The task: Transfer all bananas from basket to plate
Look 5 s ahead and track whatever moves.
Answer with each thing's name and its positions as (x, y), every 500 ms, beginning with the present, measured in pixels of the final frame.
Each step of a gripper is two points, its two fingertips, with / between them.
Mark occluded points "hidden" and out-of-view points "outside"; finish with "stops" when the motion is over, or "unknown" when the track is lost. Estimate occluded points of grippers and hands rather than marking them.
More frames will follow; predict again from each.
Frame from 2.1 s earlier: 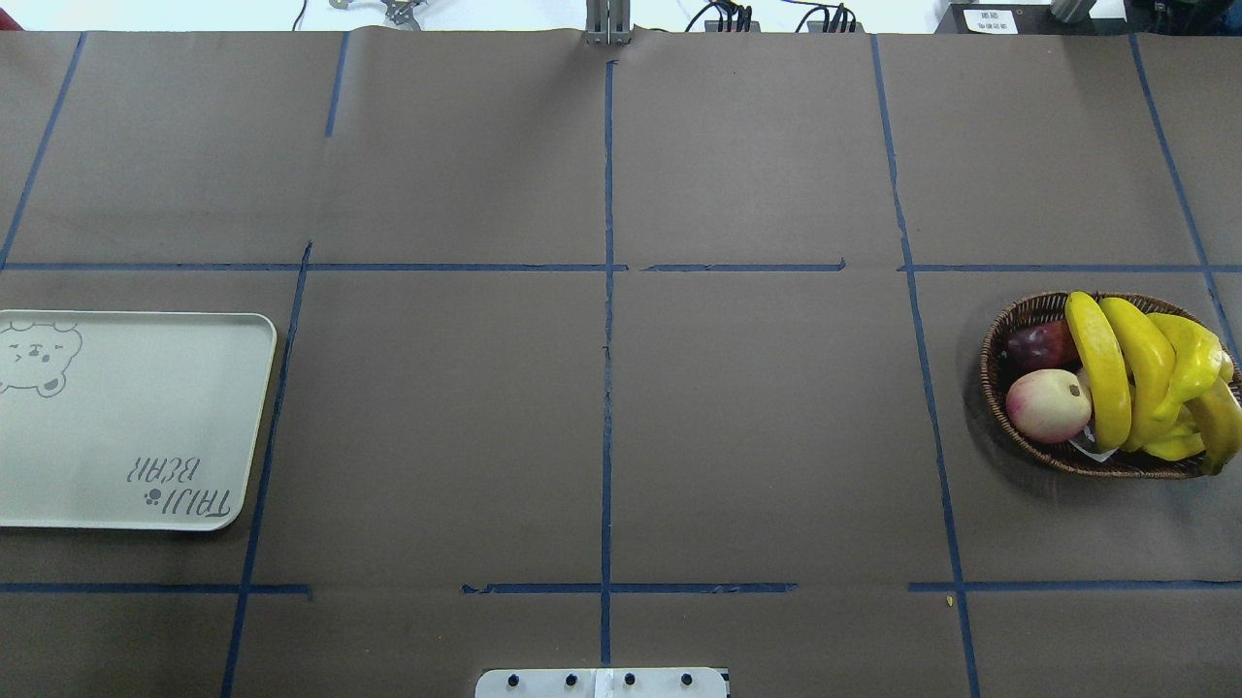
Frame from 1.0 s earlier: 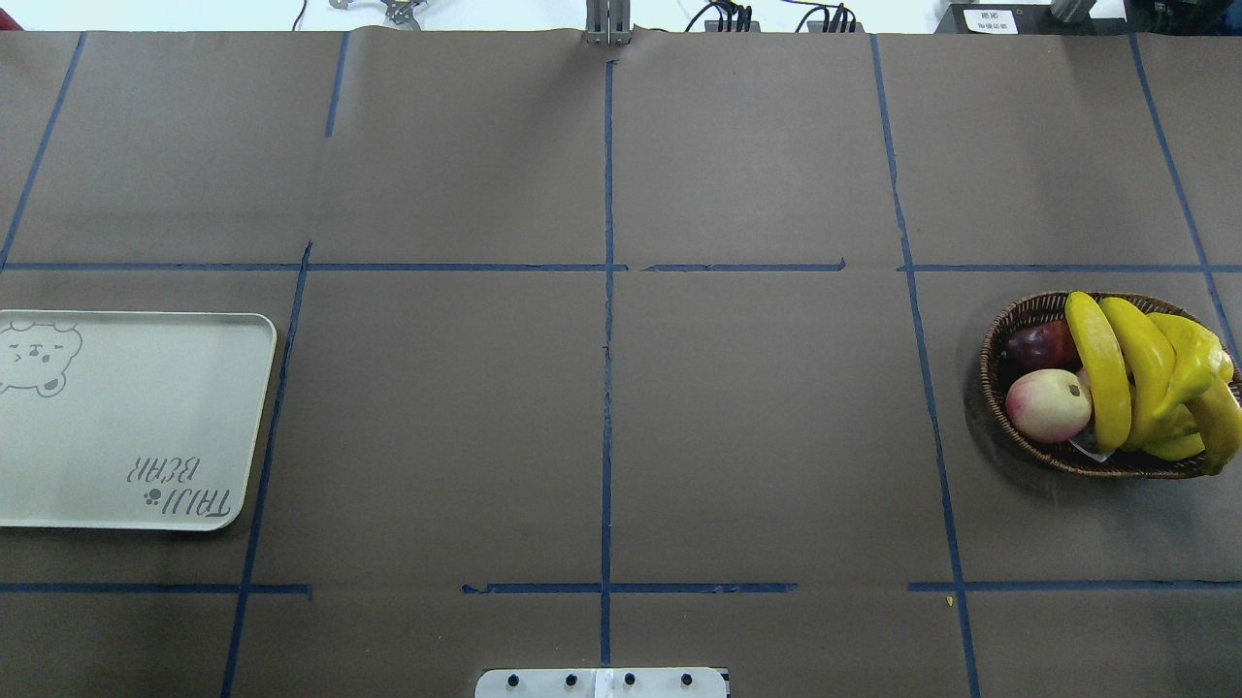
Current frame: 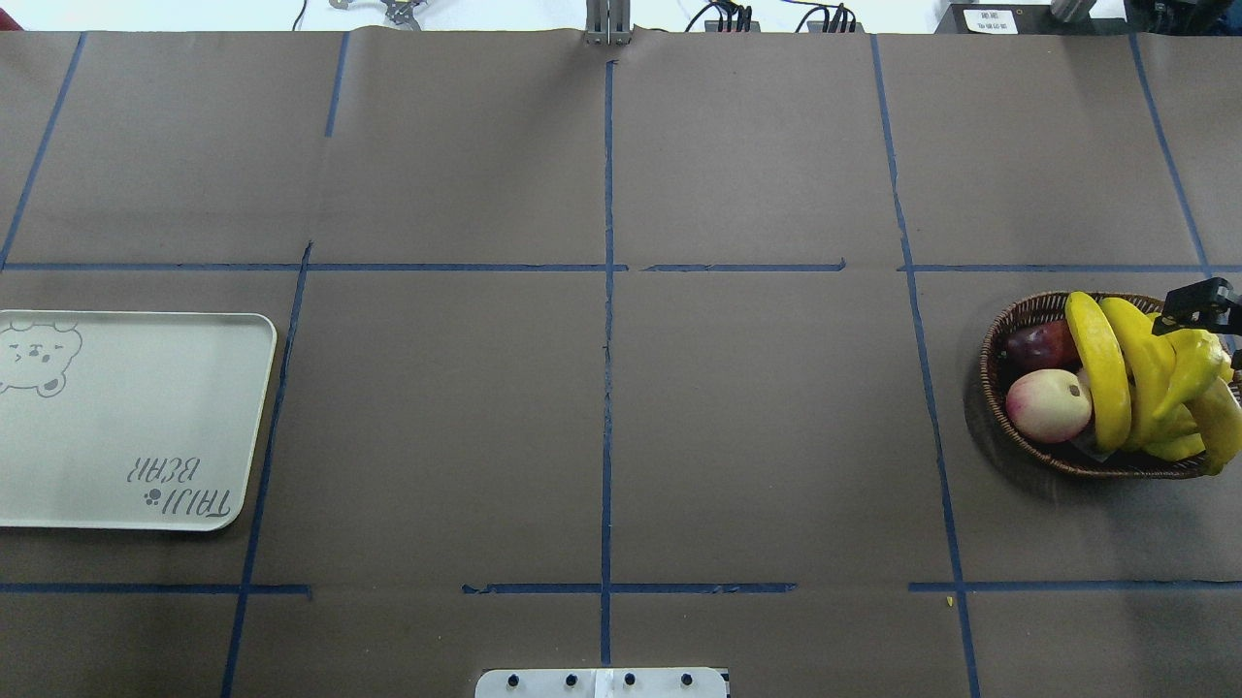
bright yellow banana: (1188, 361) (1190, 366) (1189, 373) (1182, 340) (1174, 307) (1102, 281) (969, 261) (848, 251) (768, 269) (688, 287) (619, 303)
robot's left gripper: outside outside outside outside outside outside (17, 218)/(95, 220) (192, 247)/(268, 236) (366, 284)/(439, 239) (470, 282)/(534, 212) (517, 280)/(572, 208)
robot's right gripper: (1155, 328)/(1228, 359) (1161, 338)/(1230, 368) (1158, 352)/(1199, 369) (1162, 339)/(1189, 350) (1170, 305)/(1196, 316) (1073, 262)/(1098, 268) (924, 239)/(948, 245) (833, 245)/(856, 251) (737, 247)/(758, 253) (640, 276)/(661, 282) (601, 313)/(623, 317)

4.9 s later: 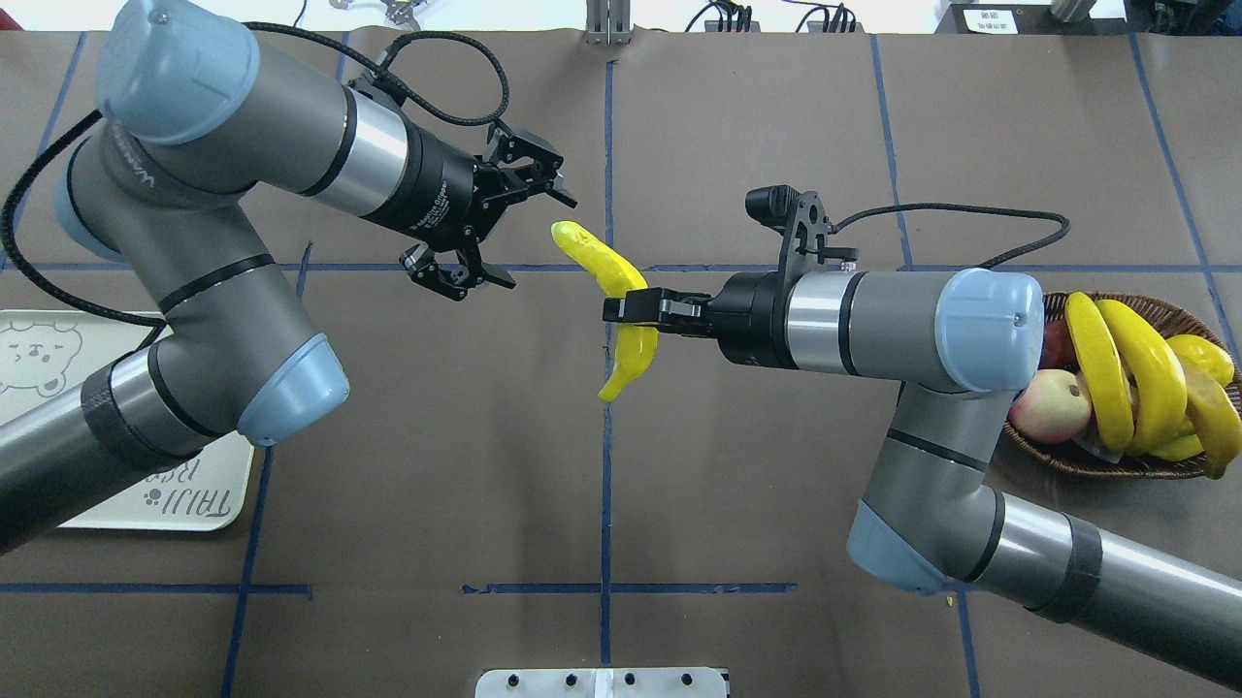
bright yellow banana: (621, 302) (607, 307) (597, 311) (594, 314) (592, 316) (569, 319) (446, 348) (261, 381) (104, 387) (9, 381) (1, 387)
robot's left gripper: (515, 279)/(571, 207) (526, 288)/(580, 218) (554, 298)/(602, 229) (576, 280)/(593, 255) (574, 275)/(591, 251) (564, 276)/(581, 251) (455, 303)/(472, 282) (268, 339)/(289, 324) (104, 350)/(127, 337) outside/(10, 322) outside
robot's right gripper: (604, 310)/(625, 315) (592, 315)/(613, 318) (575, 321)/(598, 323) (575, 321)/(597, 324) (560, 328)/(607, 333) (576, 329)/(635, 335) (695, 308)/(751, 320) (819, 313)/(879, 323) (969, 308)/(1031, 306) (1053, 291)/(1116, 283) (1068, 295)/(1133, 287)

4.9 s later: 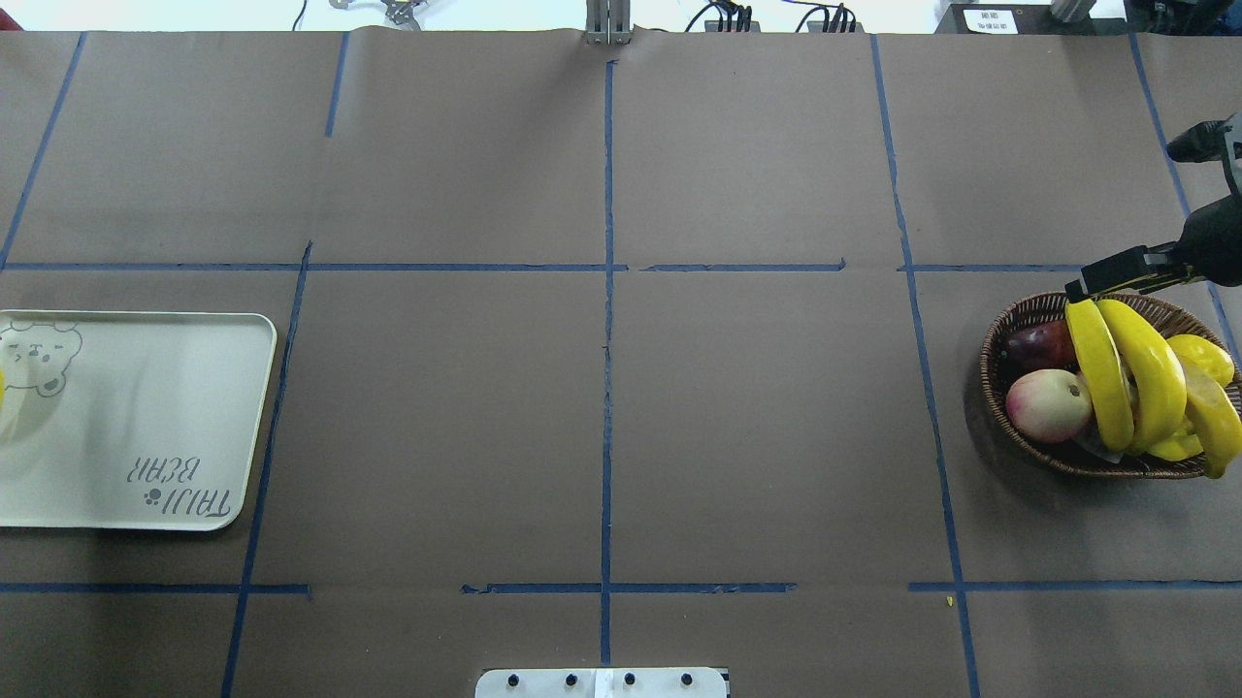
darker yellow banana: (1211, 415) (1211, 415) (1211, 415) (1210, 414) (1209, 413) (1209, 412) (1209, 411) (1209, 411) (1209, 411) (1209, 406) (1219, 326)
robot's left gripper: outside outside/(4, 331) outside/(15, 267) outside/(46, 249) (9, 300)/(60, 256) (14, 306)/(66, 262) stops
robot's right gripper: (1067, 294)/(1131, 286) (1075, 297)/(1140, 288) (1134, 335)/(1204, 326) (1199, 382)/outside (1193, 427)/outside (1204, 444)/outside (1199, 440)/outside (1195, 442)/(1238, 416) (1191, 439)/(1228, 417) (1196, 430)/(1223, 414) (1240, 389)/outside

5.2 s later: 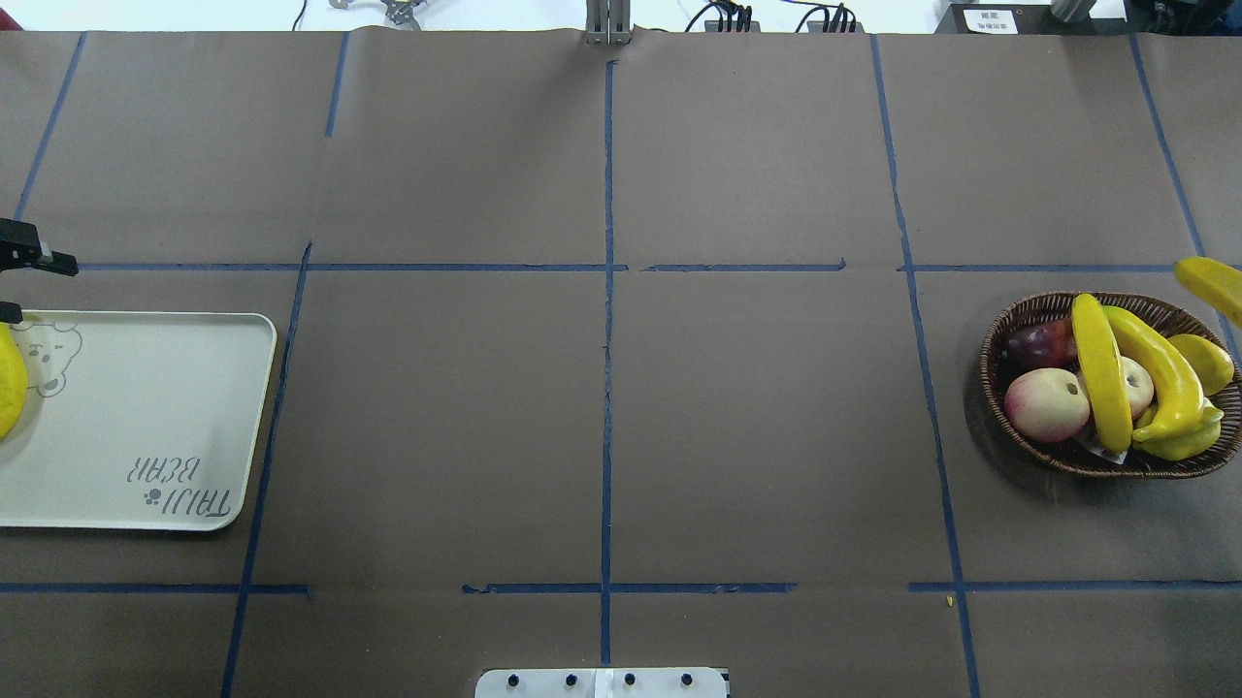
darker yellow banana: (1223, 295) (1179, 277) (1046, 229) (875, 235) (713, 242) (662, 271) (617, 298) (612, 309) (608, 316) (606, 315) (591, 315)
robot's left gripper: (24, 312)/(76, 269) (105, 288)/(156, 250) (247, 267)/(298, 233) (381, 270)/(433, 219) (486, 262)/(530, 187) (542, 269)/(584, 191) (577, 286)/(618, 210) (583, 300)/(623, 227) (601, 281)/(617, 252) (600, 275)/(615, 247) (590, 275)/(605, 249)
robot's right gripper: outside (1186, 325)/(1211, 313) (1028, 272)/(1052, 265) (850, 279)/(875, 275) (697, 286)/(726, 285) (627, 325)/(657, 323) (596, 352)/(626, 348) (591, 356)/(622, 351) (591, 356)/(622, 352) (584, 360)/(629, 355) (584, 357)/(661, 355)

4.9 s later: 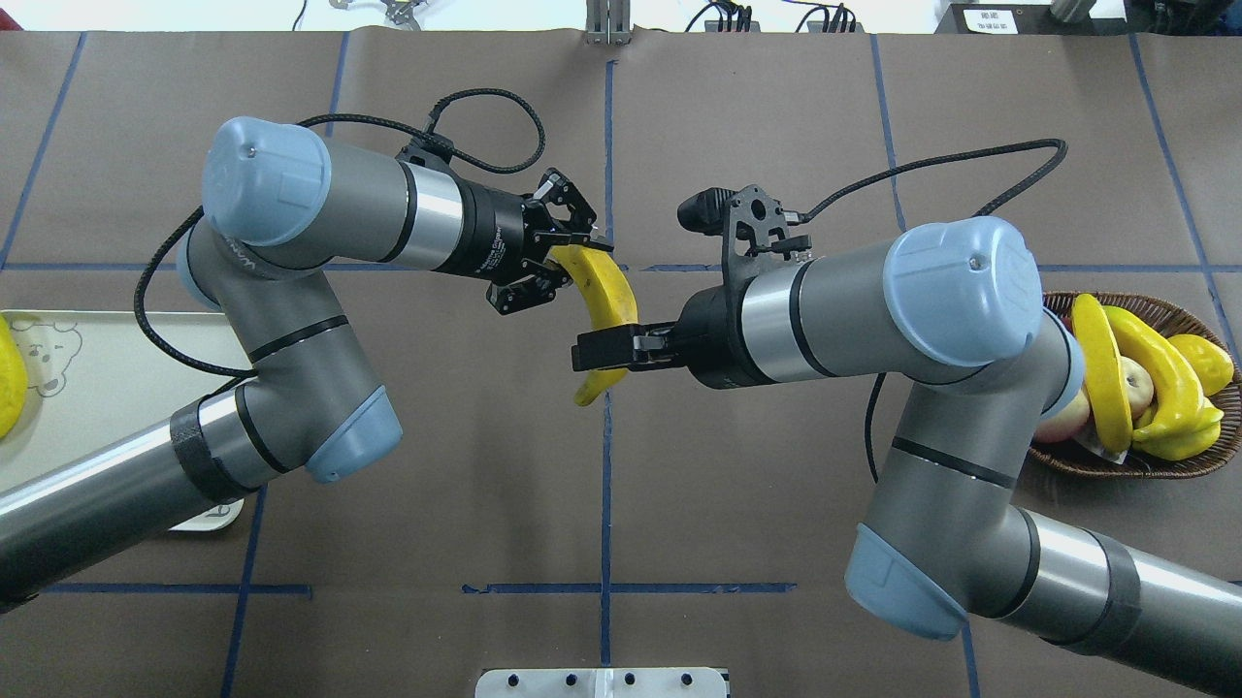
darker yellow banana: (603, 314) (518, 320) (367, 319) (243, 356) (83, 378) (48, 379) stops
robot's left gripper: (594, 275)/(609, 248) (522, 277)/(537, 255) (373, 275)/(391, 258) (199, 329)/(219, 316) (74, 332)/(97, 320) (30, 342)/(59, 330) outside/(19, 287) outside/(61, 232) (29, 280)/(91, 238) stops
robot's right gripper: (577, 358)/(654, 355) (670, 311)/(749, 319) (815, 288)/(895, 286) (946, 290)/(1024, 270) (970, 290)/(1047, 267) (970, 290)/(1047, 267) (986, 287)/(1065, 264) (1101, 342)/(1181, 315) (1176, 370)/outside (1153, 370)/outside (1134, 392)/(1223, 390)

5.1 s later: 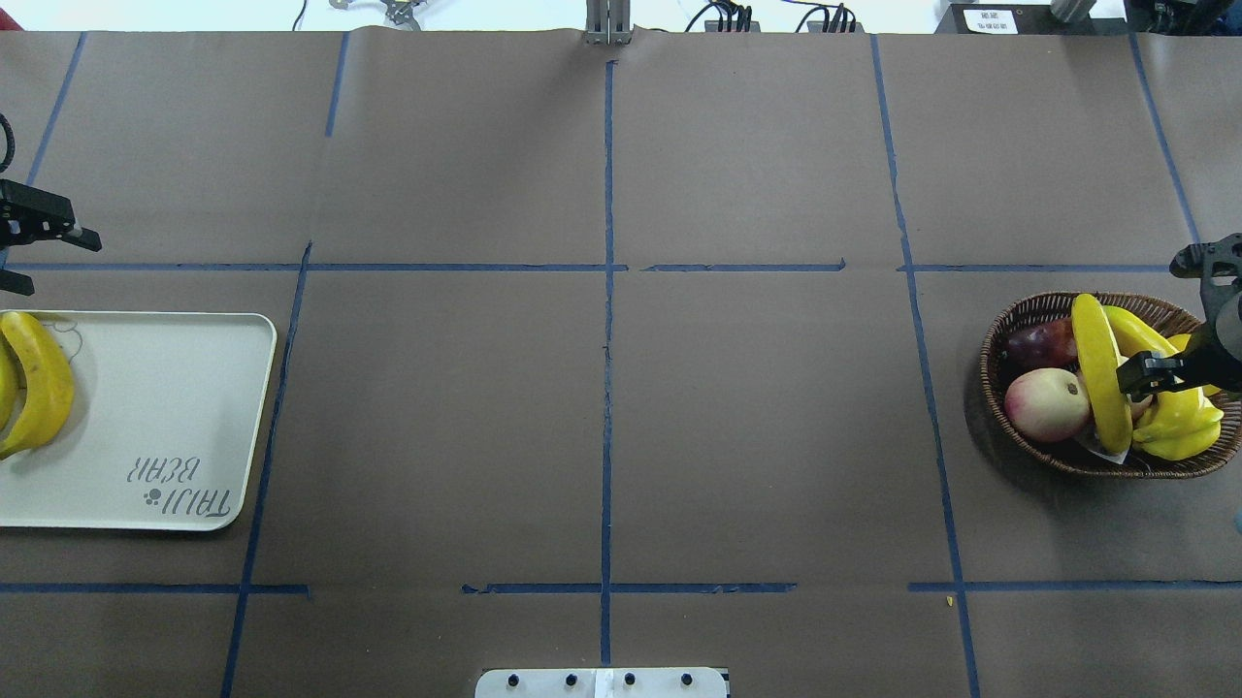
long yellow banana: (1162, 370) (1167, 374) (1170, 377) (1172, 379) (1177, 374) (1188, 350) (1189, 310) (1176, 258) (1083, 233) (954, 221) (809, 237)
robot's left gripper: (33, 286)/(96, 245) (32, 287)/(95, 246) (32, 287)/(95, 247) (32, 287)/(95, 247) (33, 289)/(96, 249) (40, 293)/(103, 253) (44, 294)/(107, 255) (61, 298)/(124, 261) (124, 268)/(183, 227) (265, 272)/(320, 216) (370, 248)/(421, 176)
robot's right gripper: (1135, 394)/(1223, 391) (1150, 411)/(1226, 407) (1156, 421)/(1224, 414) (1167, 422)/(1215, 414) (1167, 413)/(1214, 406) (1204, 374)/outside outside outside (1117, 248)/(1158, 243) (955, 246)/(991, 237) (798, 276)/(833, 270)

